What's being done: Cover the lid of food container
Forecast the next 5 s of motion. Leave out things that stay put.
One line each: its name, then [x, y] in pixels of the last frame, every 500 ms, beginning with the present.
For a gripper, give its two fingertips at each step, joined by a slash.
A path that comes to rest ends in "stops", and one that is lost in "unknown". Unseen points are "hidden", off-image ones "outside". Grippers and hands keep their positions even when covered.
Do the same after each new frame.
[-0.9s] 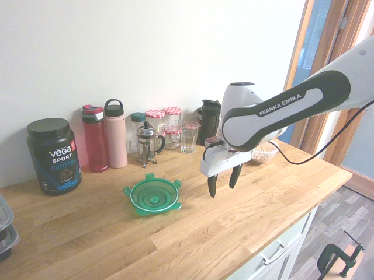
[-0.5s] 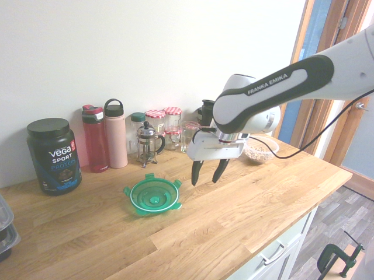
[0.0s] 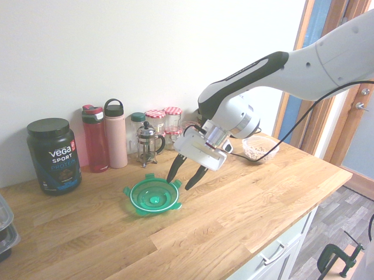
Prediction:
green plastic lid: [154, 195] [154, 195] [153, 195] [152, 195] [150, 195] [150, 191] [174, 163] [200, 137] [228, 121] [256, 110] [262, 115]
robot gripper: [168, 183]/[186, 190] [163, 186]/[179, 197] [156, 190]/[174, 200] [160, 194]/[172, 200] [164, 197]/[169, 198] [163, 191]/[168, 193] [187, 159]/[195, 161] [210, 130]/[217, 131] [231, 112]/[234, 113] [251, 101]/[254, 100] [257, 108]/[259, 107]

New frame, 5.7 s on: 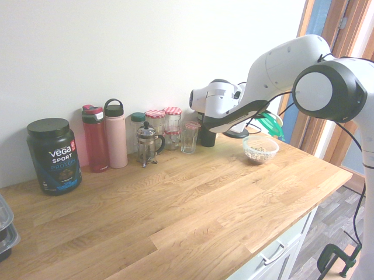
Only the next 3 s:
green plastic lid: [268, 123] [267, 128] [266, 129] [262, 134] [259, 139] [258, 143] [257, 143]
robot gripper: [264, 118]/[265, 116] [262, 123]/[263, 121] [261, 124]/[262, 122] [255, 133]/[263, 127] [251, 144]/[262, 132] [239, 153]/[254, 138] [212, 157]/[233, 147]

